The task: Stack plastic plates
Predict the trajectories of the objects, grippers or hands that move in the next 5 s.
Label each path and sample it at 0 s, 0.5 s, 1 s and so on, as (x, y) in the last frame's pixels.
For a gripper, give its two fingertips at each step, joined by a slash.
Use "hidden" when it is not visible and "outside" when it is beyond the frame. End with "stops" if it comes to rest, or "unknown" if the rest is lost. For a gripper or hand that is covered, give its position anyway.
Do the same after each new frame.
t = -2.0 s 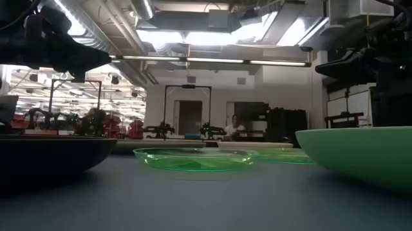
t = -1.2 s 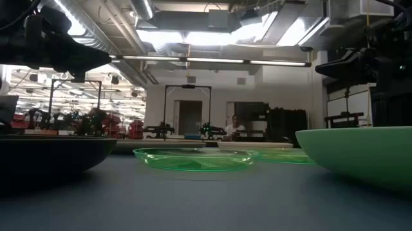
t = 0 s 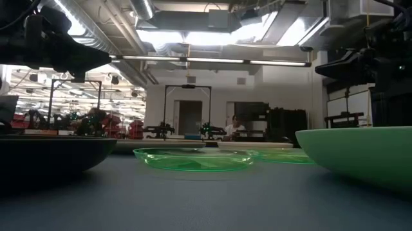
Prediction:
robot's right gripper: (316, 72)/(315, 71) (315, 73)/(315, 72) (315, 72)/(314, 72) (317, 58)/(315, 60) (315, 40)/(309, 46) (298, 29)/(289, 38) (298, 35)/(284, 47) (351, 89)/(328, 99) (363, 125)/(338, 130) (376, 146)/(349, 149) (378, 153)/(354, 155)

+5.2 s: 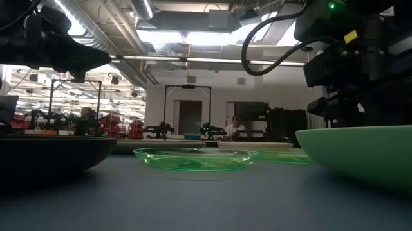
opaque green plate: (393, 157) (398, 157) (402, 136) (369, 94) (303, 63) (192, 66) (178, 85) (164, 103) (159, 114) (157, 123) (147, 135)
robot's right gripper: (373, 154)/(357, 155) (371, 153)/(368, 154) (372, 150)/(371, 150) (310, 99)/(310, 99) (251, 75)/(251, 75) (212, 68)/(212, 68) (193, 89)/(193, 89) (192, 103)/(192, 103) stops

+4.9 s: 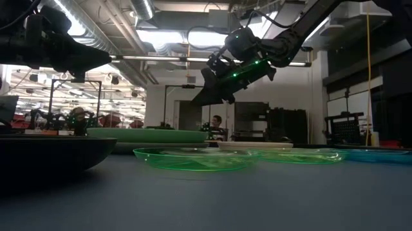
robot's left gripper: (111, 59)/(109, 56) (111, 51)/(109, 48) (111, 32)/(108, 27) (124, 26)/(122, 20) (143, 28)/(141, 21) (130, 45)/(128, 36) (72, 90)/(67, 81) (60, 129)/(56, 123) (71, 133)/(67, 129) (70, 134)/(66, 130) (58, 150)/(53, 147)
robot's right gripper: (192, 104)/(194, 105) (192, 104)/(194, 105) (198, 86)/(199, 87) (227, 75)/(228, 75) (231, 78)/(232, 76) (237, 84)/(237, 83) (239, 86)/(239, 85) stops

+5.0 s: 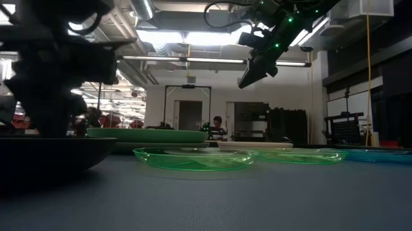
black plate: (31, 159) (35, 139) (45, 164) (74, 70) (148, 66) (170, 101) (149, 124) (147, 128) (147, 131) stops
robot's left gripper: (58, 150)/(53, 147) (51, 160)/(47, 158) (45, 154)/(44, 154) (85, 98)/(85, 98) (145, 96)/(145, 96) (149, 106)/(149, 106) (126, 121)/(127, 120) (125, 127)/(126, 127) (126, 131)/(127, 130) (124, 130)/(128, 129) (133, 112)/(137, 109)
robot's right gripper: (240, 87)/(240, 86) (240, 87)/(240, 86) (240, 87)/(240, 86) (240, 87)/(240, 86) (240, 87)/(240, 86) (240, 87)/(240, 86) (240, 87)/(240, 86) (240, 87)/(240, 86) (240, 87)/(240, 86) (240, 87)/(240, 86) (249, 93)/(249, 92)

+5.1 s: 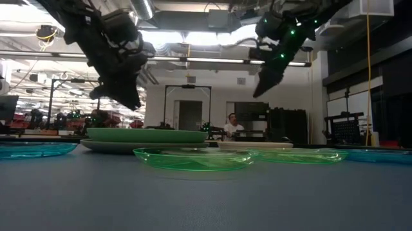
robot's left gripper: (137, 109)/(141, 106) (148, 100)/(151, 97) stops
robot's right gripper: (255, 97)/(255, 97) (274, 108)/(274, 108) (271, 119)/(272, 120) (274, 137)/(275, 138) (272, 139)/(273, 139) (272, 148)/(272, 148) (271, 151)/(272, 151) (270, 151)/(270, 151) (266, 150)/(266, 150) (258, 147)/(258, 147) (255, 146)/(255, 146)

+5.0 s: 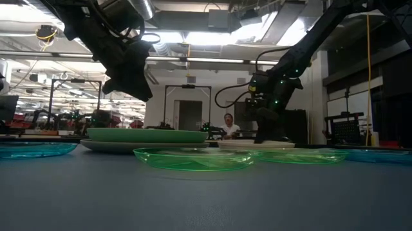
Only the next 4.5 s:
small cream plate: (256, 146) (246, 135) (231, 115) (214, 97) (192, 86) (177, 86) (167, 90) (164, 103) (160, 116) hidden
robot's left gripper: (148, 100)/(151, 97) (149, 86)/(152, 83) (145, 73)/(148, 69) (146, 73)/(148, 69) (146, 71)/(148, 67) (138, 76)/(139, 71) (118, 87)/(119, 82) (100, 93)/(100, 89) stops
robot's right gripper: (255, 146)/(255, 146) (243, 131)/(243, 131) (231, 108)/(231, 108) (215, 92)/(215, 92) (190, 74)/(190, 74) (181, 67)/(181, 67) (171, 88)/(171, 88) (167, 103)/(167, 103) stops

